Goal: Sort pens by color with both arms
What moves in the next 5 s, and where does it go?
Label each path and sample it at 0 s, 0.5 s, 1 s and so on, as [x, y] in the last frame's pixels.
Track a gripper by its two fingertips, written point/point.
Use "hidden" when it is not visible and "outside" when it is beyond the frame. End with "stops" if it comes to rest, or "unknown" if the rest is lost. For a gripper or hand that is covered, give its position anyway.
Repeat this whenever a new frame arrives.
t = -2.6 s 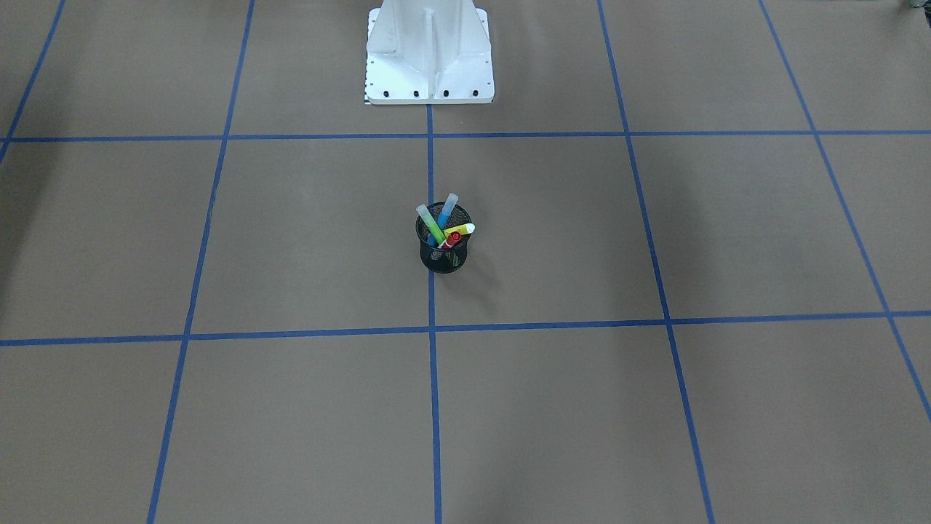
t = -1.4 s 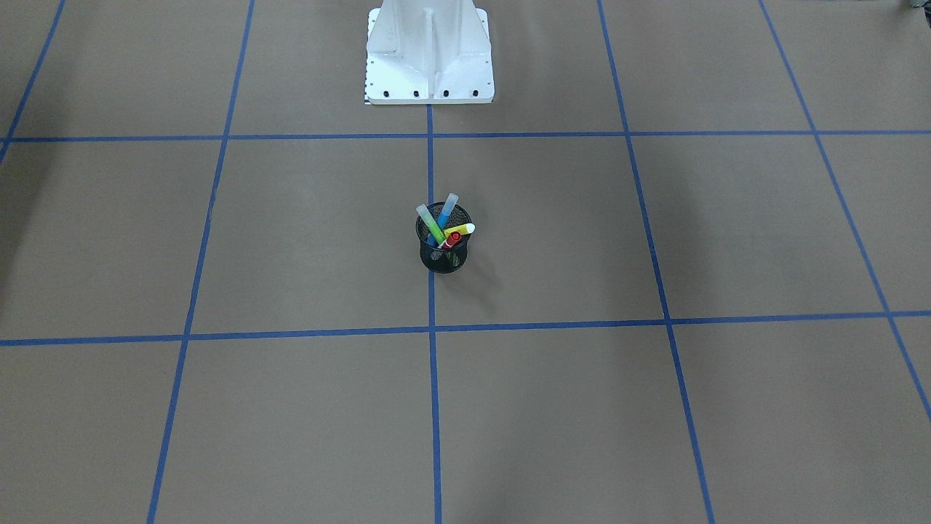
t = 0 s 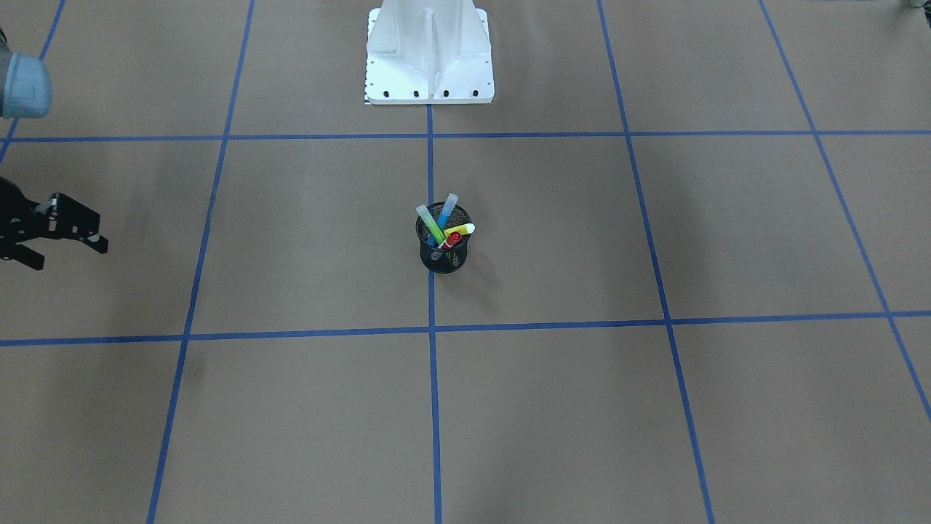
robot's right gripper: [105, 249]/[45, 264] [217, 237]/[157, 249] [302, 215]/[243, 223] [363, 195]/[304, 200] [416, 181]/[359, 184] [459, 183]/[404, 184] [482, 189]/[428, 188] [477, 195]/[429, 194] [475, 203]/[435, 202] [471, 205]/[438, 205] [467, 201]/[436, 200]

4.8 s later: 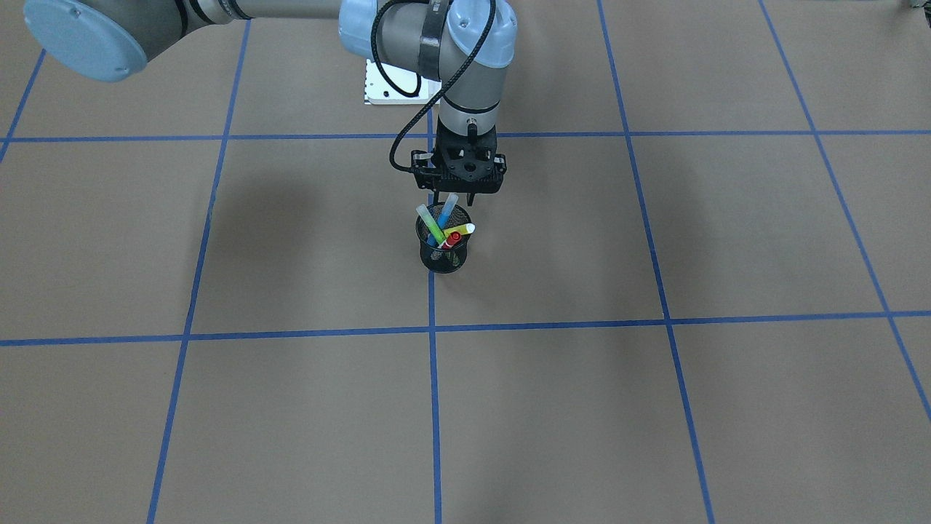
blue pen: [441, 224] [441, 224] [441, 224] [441, 224] [441, 224] [442, 223] [436, 216] [429, 208] [414, 217] [399, 230] [384, 243]
robot's right gripper: [466, 204]/[435, 203] [467, 200]/[437, 198] [461, 203]/[435, 201] [460, 203]/[437, 201] [457, 203]/[439, 201] [454, 202]/[443, 202] [453, 202]/[443, 201] [443, 186]/[432, 185] [430, 156]/[418, 156] [421, 153]/[409, 153] [391, 204]/[379, 205]

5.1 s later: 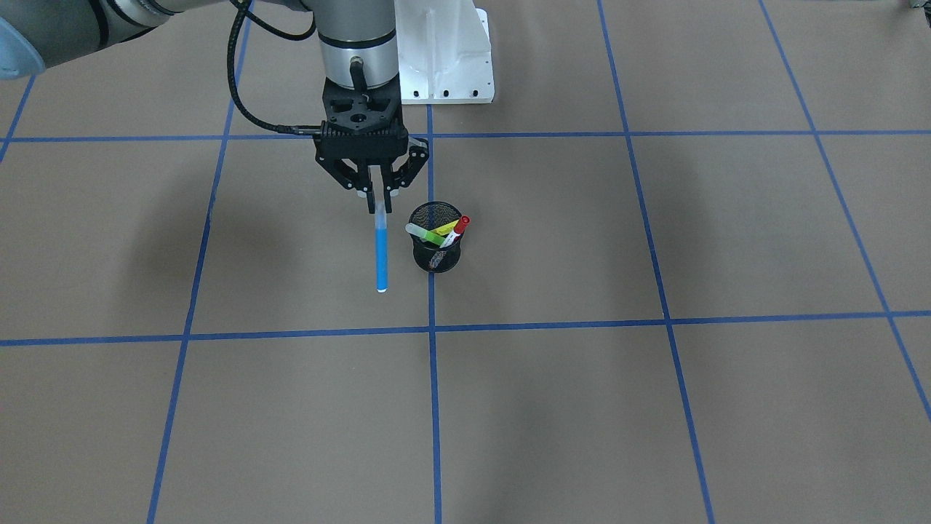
blue pen: [381, 245] [384, 278] [389, 310] [394, 331] [394, 332] [417, 334] stops
robot's left gripper: outside outside outside outside outside outside outside [813, 270]/[754, 278] [601, 225]/[545, 237] [515, 209]/[464, 217] [484, 223]/[449, 228]
robot's right gripper: [386, 212]/[374, 212] [381, 253]/[370, 254] [399, 285]/[388, 286] [396, 301]/[386, 302] [396, 302]/[379, 303] [409, 292]/[353, 298] [375, 270]/[318, 276] [309, 251]/[248, 259] [237, 251]/[175, 261] [170, 250]/[106, 265] [145, 247]/[79, 264]

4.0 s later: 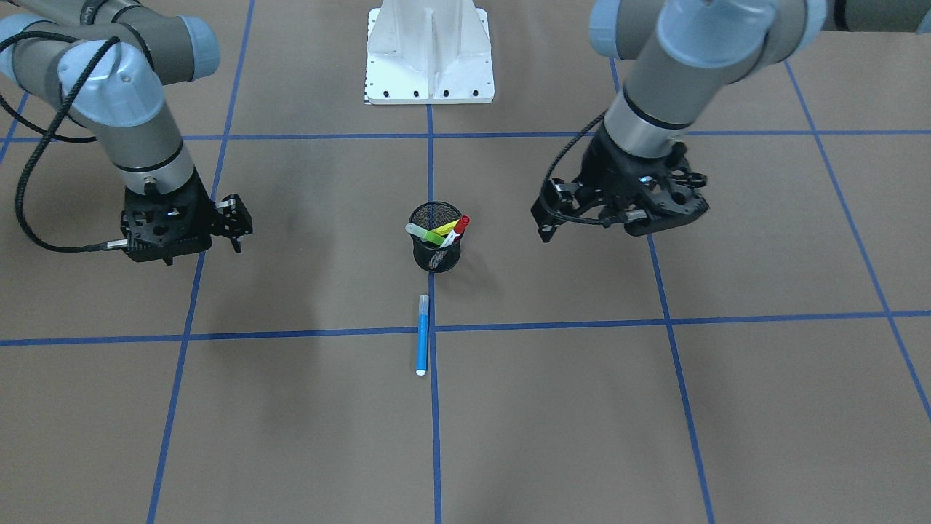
white marker with red cap: [448, 243] [447, 243] [446, 243] [444, 241] [441, 235] [440, 225] [452, 257] [468, 327] [454, 354] stops
robot's left gripper: [605, 226]/[550, 238] [517, 209]/[465, 217] [485, 223]/[449, 228] [464, 228]/[454, 229] [462, 225]/[452, 227] [459, 206]/[449, 207] [481, 222]/[469, 223] [487, 304]/[475, 306] [463, 324]/[453, 326] [471, 319]/[460, 320] [476, 318]/[465, 320]
robot's right gripper: [240, 251]/[178, 261] [172, 250]/[107, 265] [145, 247]/[80, 264] [142, 247]/[76, 263] [138, 248]/[72, 264] [133, 249]/[67, 266] stops

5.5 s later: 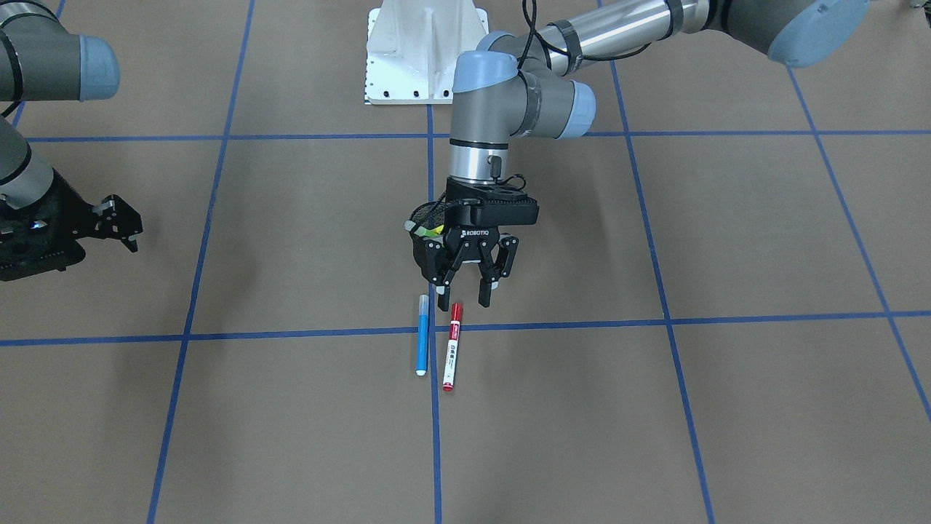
white marker with red cap: [452, 348] [462, 349] [469, 349] stops
robot's left gripper: [480, 307]/[446, 310] [531, 261]/[469, 263] [669, 228]/[603, 226] [808, 241]/[739, 231] [877, 262]/[807, 249] [888, 269]/[819, 255] stops
robot's right gripper: [132, 248]/[66, 265] [160, 246]/[94, 263] [221, 235]/[156, 249] [327, 206]/[270, 220] [411, 192]/[358, 208] [438, 212]/[391, 228] [439, 220]/[403, 231] [431, 223]/[406, 231] stops

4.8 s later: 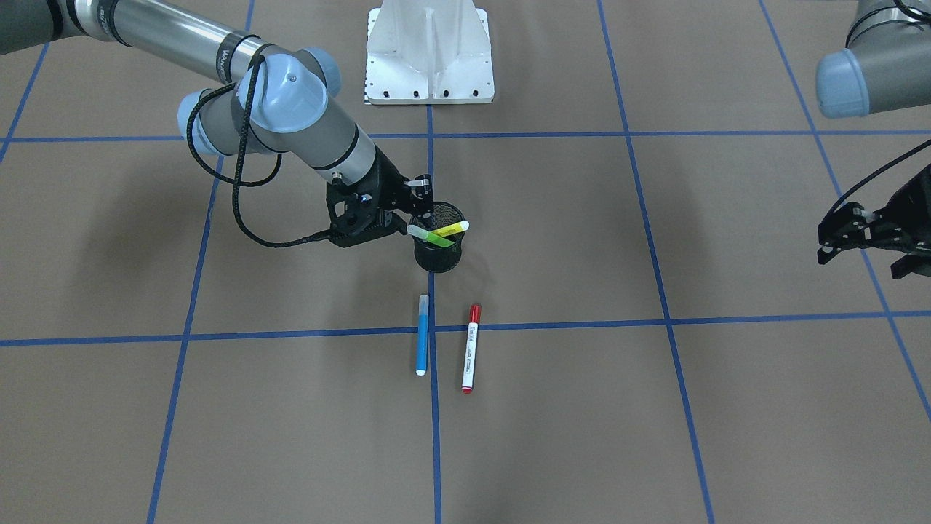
green pen: [432, 239] [433, 238] [434, 238] [436, 233] [438, 225] [447, 252] [457, 283] [467, 305] [478, 314] [488, 322] [495, 327]
robot's right gripper: [428, 225]/[406, 232] [425, 227]/[410, 231] [423, 224]/[414, 227] [421, 217]/[412, 220] [423, 206]/[413, 209] [427, 216]/[415, 220] [434, 262]/[423, 264] [465, 285]/[453, 286] [479, 295]/[468, 296] [487, 307]/[476, 307] [495, 310]/[484, 309]

